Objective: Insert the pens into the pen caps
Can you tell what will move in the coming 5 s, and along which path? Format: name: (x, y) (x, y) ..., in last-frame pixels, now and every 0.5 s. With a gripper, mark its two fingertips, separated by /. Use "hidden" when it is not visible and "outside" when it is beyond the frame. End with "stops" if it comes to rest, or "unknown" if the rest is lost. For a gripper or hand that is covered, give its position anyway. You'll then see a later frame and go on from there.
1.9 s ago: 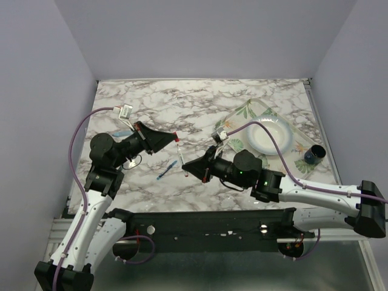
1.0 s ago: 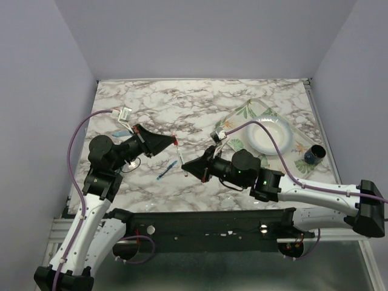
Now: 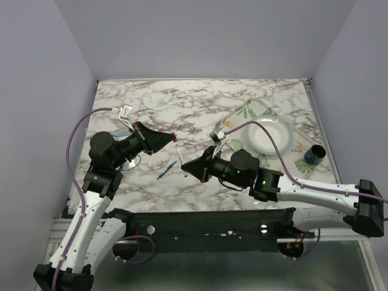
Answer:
white marker with red tip: (181, 159) (180, 158) (179, 158) (181, 153) (184, 146) (187, 142) (186, 143) (185, 145) (184, 145) (187, 147) (187, 153)
red marker cap: (175, 137) (174, 139) (174, 141) (177, 136) (181, 129) (183, 124) (182, 126) (181, 129) (181, 129) (184, 130) (183, 137)
robot's left gripper: (174, 134)/(174, 134) (174, 137)/(174, 137) (174, 140)/(174, 140) (173, 139)/(176, 140) (176, 139)/(178, 143) (184, 140)/(185, 145) (187, 138)/(187, 141) (188, 138)/(188, 138) (188, 138)/(188, 138) (186, 135)/(188, 141) (185, 122)/(187, 132)
robot's right gripper: (183, 165)/(183, 165) (183, 165)/(183, 165) (181, 162)/(181, 162) (182, 156)/(182, 156) (187, 149)/(187, 149) (187, 147)/(187, 147) (186, 152)/(186, 152) (183, 157)/(187, 152) (181, 156)/(183, 154) (184, 155)/(184, 155) (184, 161)/(184, 161)

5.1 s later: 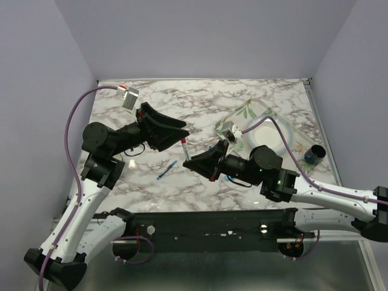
white marker with red tip: (187, 155) (188, 155) (186, 155) (184, 155) (183, 152) (184, 149) (185, 148) (185, 145) (199, 149) (199, 156) hidden
red marker cap: (183, 139) (184, 139) (181, 139) (178, 139) (177, 137) (177, 135) (177, 135) (176, 131) (193, 134) (196, 143) hidden
robot's left gripper: (186, 122)/(188, 131) (188, 128)/(188, 128) (186, 132)/(186, 132) (181, 131)/(181, 131) (182, 128)/(182, 128) (181, 125)/(181, 125) (182, 126)/(182, 126) (182, 123)/(182, 123) (178, 108)/(186, 122) (165, 128)/(185, 137) (120, 131)/(143, 133)
robot's right gripper: (185, 162)/(185, 162) (186, 162)/(186, 162) (185, 163)/(185, 163) (181, 162)/(181, 162) (184, 158)/(184, 158) (185, 152)/(185, 152) (186, 153)/(186, 153) (185, 149)/(185, 149) (199, 155)/(199, 155) (200, 160)/(201, 160) (196, 162)/(197, 162)

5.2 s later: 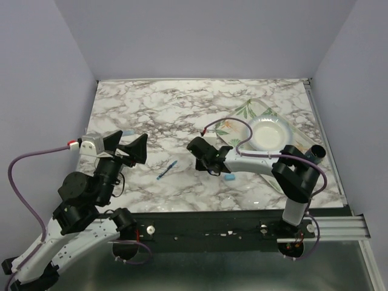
thin blue pen: (167, 170) (167, 170) (167, 170) (167, 170) (166, 170) (166, 170) (183, 167) (205, 154) (211, 151) stops
robot's left gripper: (122, 131)/(145, 133) (126, 130)/(149, 133) (153, 138)/(171, 143) (169, 168)/(176, 173) (168, 167)/(175, 172) (168, 168)/(174, 172) (186, 165)/(186, 165) (210, 148)/(210, 148) (214, 148)/(214, 148) (215, 149)/(215, 149) (209, 149)/(217, 152)
robot's right gripper: (198, 165)/(199, 165) (197, 166)/(203, 167) (210, 152)/(217, 152) (225, 157)/(232, 156) (229, 156)/(236, 155) (229, 157)/(236, 156) (218, 167)/(226, 165) (207, 168)/(213, 165) (204, 163)/(207, 161) (206, 161)/(208, 160) (209, 159)/(209, 159)

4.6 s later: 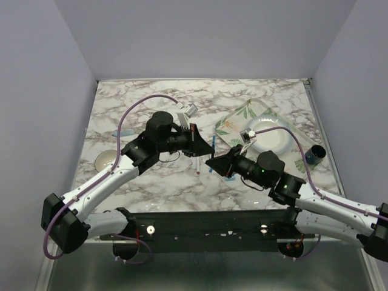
thin blue pen: (213, 152) (212, 153) (221, 153) (227, 154) (231, 155) (232, 154) (233, 154) (229, 155) (217, 162) (214, 163) (214, 158)
clear pen cap: hidden hidden hidden hidden hidden hidden hidden hidden (178, 129) (202, 117) (208, 123)
robot's left gripper: (214, 150)/(214, 150) (207, 147)/(217, 149) (169, 143)/(179, 132) (144, 174)/(146, 157) (146, 176)/(146, 162) (146, 180)/(145, 169) (146, 175)/(146, 175) (148, 161)/(148, 161) (180, 129)/(180, 129) (207, 119)/(207, 119) (212, 126)/(212, 126)
robot's right gripper: (207, 160)/(209, 159) (209, 159)/(209, 159) (218, 158)/(218, 158) (224, 160)/(224, 160) (227, 161)/(227, 161) (229, 161)/(229, 161) (229, 160)/(229, 160) (227, 161)/(227, 161) (214, 170)/(214, 170) (212, 171)/(212, 171) (211, 167)/(211, 167)

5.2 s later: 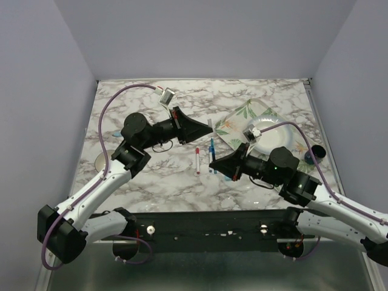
thin blue pen: (213, 156) (212, 155) (213, 156) (213, 156) (214, 156) (214, 156) (214, 156) (214, 156) (214, 156) (217, 151) (217, 147)
clear pen cap: (210, 125) (213, 128) (212, 130) (211, 129) (209, 126) (209, 126) (210, 126) (212, 130) (213, 134) (215, 130) (216, 127)
robot's left gripper: (212, 128)/(212, 128) (215, 132)/(215, 132) (215, 133)/(215, 133) (213, 130)/(213, 130) (212, 128)/(212, 128) (212, 128)/(212, 128) (212, 128)/(212, 128) (215, 134)/(215, 134) (215, 139)/(215, 139) (214, 136)/(215, 137) (205, 140)/(211, 151)
robot's right gripper: (211, 163)/(211, 163) (210, 162)/(210, 162) (211, 162)/(211, 162) (211, 162)/(211, 162) (212, 163)/(212, 163) (211, 163)/(211, 163) (211, 163)/(211, 163) (211, 163)/(211, 163) (213, 163)/(213, 163) (213, 159)/(213, 159) (214, 154)/(214, 154)

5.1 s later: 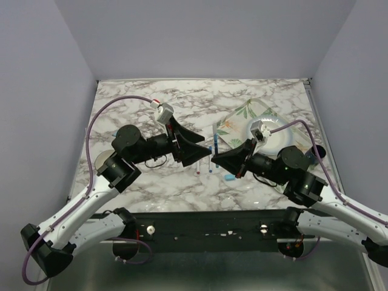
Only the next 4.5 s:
thin blue pen: (216, 149) (213, 151) (211, 154) (211, 154) (211, 153) (209, 149) (208, 145) (206, 144) (202, 147) (199, 145)
clear pen cap: (215, 129) (212, 132) (210, 134) (208, 134) (208, 133) (205, 131) (202, 129) (199, 129) (195, 133) (196, 129)
robot's left gripper: (205, 138)/(211, 150) (206, 121)/(214, 132) (211, 119)/(218, 128) (216, 125)/(216, 125) (216, 125)/(216, 125) (210, 122)/(210, 122) (207, 120)/(207, 120) (209, 122)/(209, 122) (198, 134)/(202, 137) (180, 128)/(196, 139)
robot's right gripper: (213, 157)/(213, 157) (211, 160)/(211, 160) (209, 162)/(209, 162) (208, 162)/(208, 162) (209, 159)/(209, 159) (208, 154)/(208, 154) (210, 149)/(210, 149) (209, 145)/(209, 145) (202, 138)/(202, 138) (201, 144)/(201, 144)

